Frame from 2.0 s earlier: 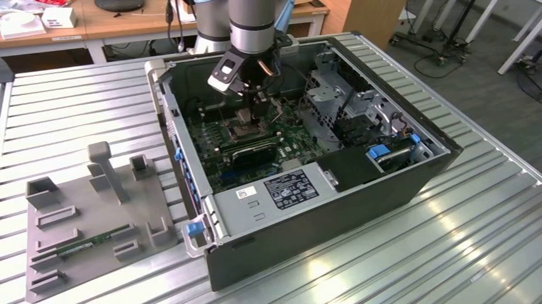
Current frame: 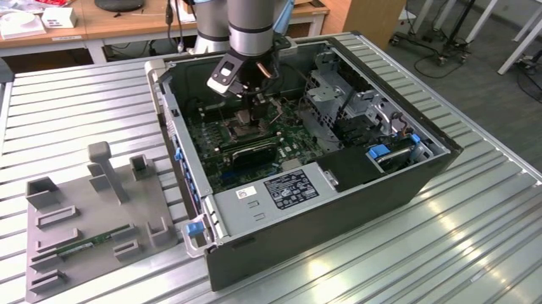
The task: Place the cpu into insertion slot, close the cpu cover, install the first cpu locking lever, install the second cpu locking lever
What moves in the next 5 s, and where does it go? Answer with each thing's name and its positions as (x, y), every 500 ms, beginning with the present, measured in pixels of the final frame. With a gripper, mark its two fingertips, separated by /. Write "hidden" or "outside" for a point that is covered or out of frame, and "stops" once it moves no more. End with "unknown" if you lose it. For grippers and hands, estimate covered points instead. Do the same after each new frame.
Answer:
square silver CPU chip: (248, 115) (248, 116) (248, 117) (248, 118) (247, 120) (247, 121) (247, 123) stops

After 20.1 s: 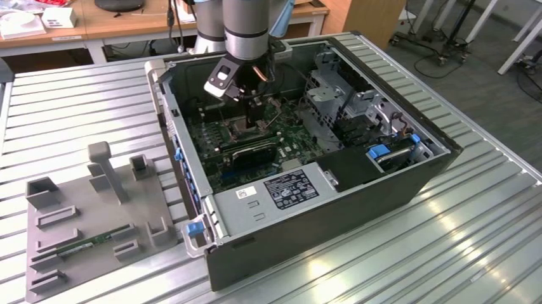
gripper: (252, 130)/(244, 115) (252, 129)/(245, 117) (249, 124)/(248, 122) (248, 123)/(248, 123) (248, 123)/(248, 123) (248, 125)/(248, 125) (248, 127)/(248, 127) stops

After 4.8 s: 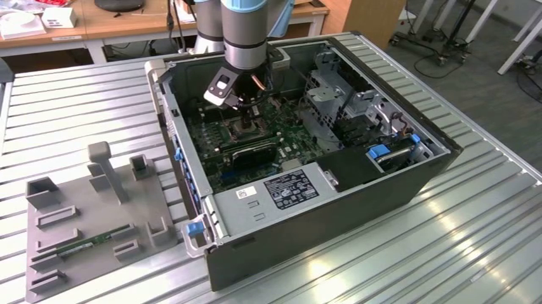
gripper: (247, 130)/(247, 130) (248, 130)/(247, 129) (248, 128)/(248, 128) (248, 126)/(248, 126) (248, 123)/(248, 123) (248, 119)/(248, 119) stops

